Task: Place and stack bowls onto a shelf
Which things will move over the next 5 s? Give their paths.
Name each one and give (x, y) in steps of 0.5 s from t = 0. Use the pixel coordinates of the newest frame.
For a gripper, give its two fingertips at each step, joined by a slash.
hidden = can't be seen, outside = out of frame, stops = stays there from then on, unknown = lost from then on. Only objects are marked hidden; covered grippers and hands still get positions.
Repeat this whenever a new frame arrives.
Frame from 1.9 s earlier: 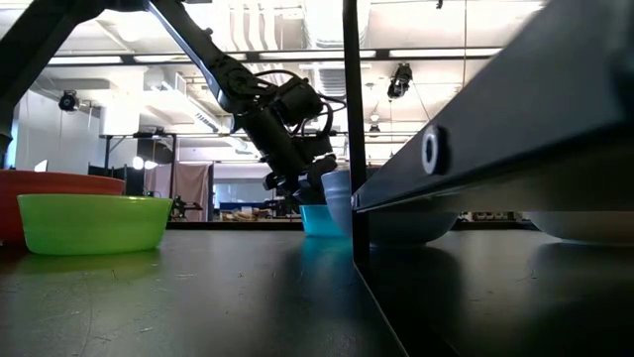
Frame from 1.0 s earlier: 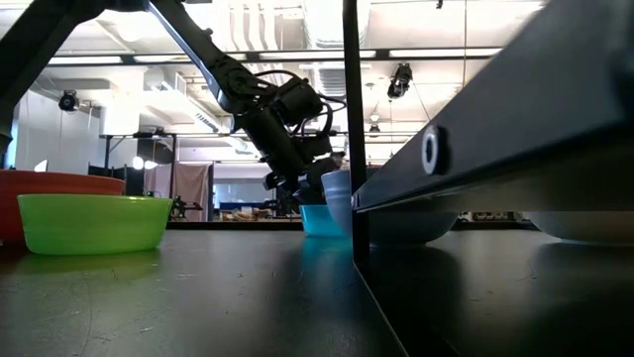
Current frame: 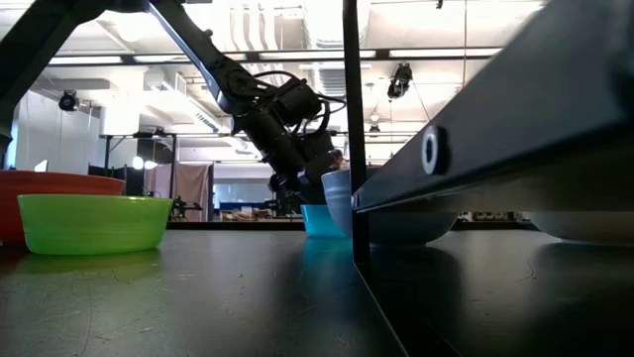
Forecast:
small teal bowl: (333, 220) (349, 202) (369, 166) (378, 153) (382, 148) (386, 143) (397, 145) (412, 152) (435, 133) (470, 77) hidden
left gripper: (328, 214)/(323, 213) (339, 190)/(335, 189) (358, 164)/(354, 163) (367, 152)/(363, 151) (370, 146)/(366, 145) (374, 140)/(370, 139) (377, 136)/(370, 135) (378, 133)/(368, 132) (371, 137)/(359, 137) (349, 154)/(342, 154) (336, 164)/(331, 164)
right gripper: outside (475, 28)/(486, 33) (428, 79)/(443, 77) (408, 106)/(421, 104) (406, 114)/(415, 112) (403, 123)/(409, 121) (410, 129)/(415, 127) (422, 134)/(427, 133) (438, 118)/(444, 116) (459, 70)/(465, 66) outside

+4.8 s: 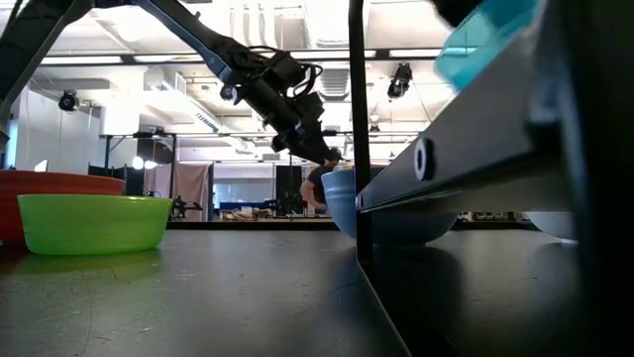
left gripper: (336, 164)/(331, 164) (335, 164)/(330, 164) (335, 163)/(330, 164) (335, 163)/(329, 164) (335, 161)/(327, 165) (335, 159)/(325, 165) (335, 159)/(325, 165) (329, 162)/(320, 167) (300, 172)/(294, 171) (257, 157)/(264, 149) (206, 151)/(215, 146)

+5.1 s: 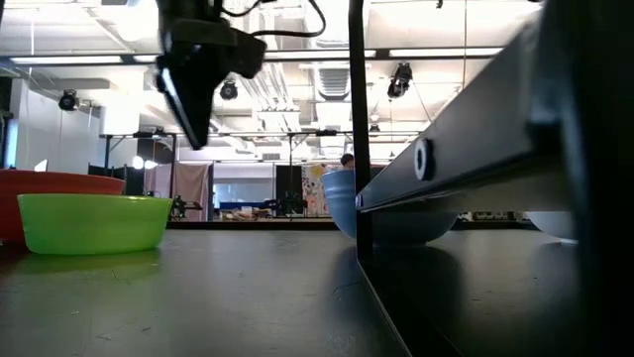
small green bowl: (95, 224) (95, 224) (94, 224) (171, 156) (249, 87) (326, 19) (346, 10) (358, 2) (362, 1) (367, 2) (373, 3)
left gripper: (196, 150)/(205, 145) (119, 179)/(129, 167) (116, 228)/(123, 220) outside outside outside outside outside outside outside outside

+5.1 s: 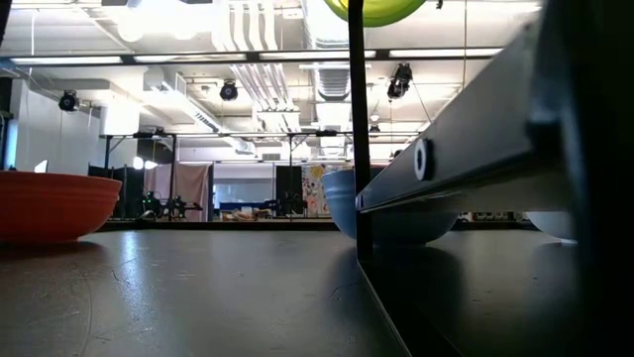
small green bowl: (374, 3) (387, 2) (401, 12) (445, 33) (491, 41) hidden hidden hidden hidden hidden hidden
left gripper: outside outside outside outside (349, 35)/(343, 35) (342, 50)/(331, 51) (340, 51)/(326, 54) (333, 57)/(319, 59) (332, 58)/(318, 60) (331, 60)/(317, 63) (329, 64)/(315, 66)

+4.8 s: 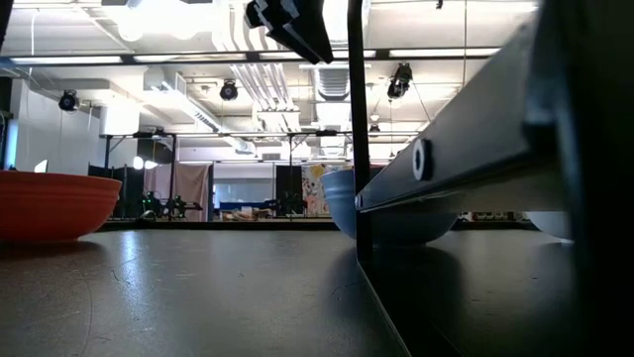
large white bowl: (590, 209) (590, 209) (590, 209) (590, 209) (590, 209) (590, 209) (590, 209) (590, 209) (590, 209) (588, 207) (564, 172)
left gripper: (330, 62)/(316, 64) (327, 66)/(312, 67) (326, 67)/(311, 68) (326, 67)/(311, 68) (326, 69)/(312, 70) (327, 70)/(313, 71) (327, 71)/(314, 72) (326, 72)/(314, 72) (326, 72)/(314, 72) (324, 74)/(312, 74) (314, 80)/(304, 79)

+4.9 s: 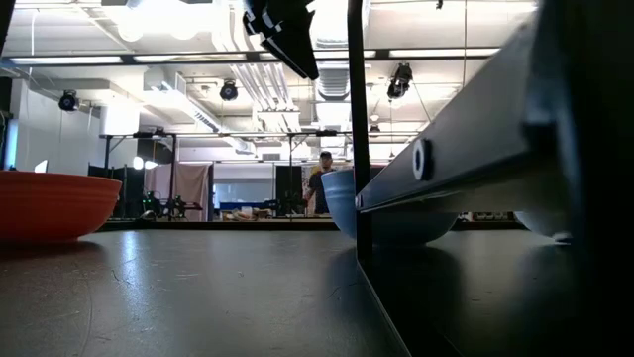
large white bowl: (577, 198) (512, 65) (544, 51) (563, 42) hidden hidden hidden hidden hidden hidden hidden
large blue bowl: (392, 206) (392, 206) (392, 206) (392, 206) (392, 206) (392, 206) (392, 206) (392, 206) (384, 202) (369, 185) (377, 148)
left gripper: (315, 79)/(305, 78) (310, 84)/(300, 81) (310, 84)/(300, 81) (310, 84)/(300, 81) (316, 86)/(311, 83) (327, 102)/(336, 100) (334, 136)/(350, 134) (335, 176)/(354, 166) (357, 222)/(369, 202) (359, 200)/(366, 190) (372, 156)/(375, 149)

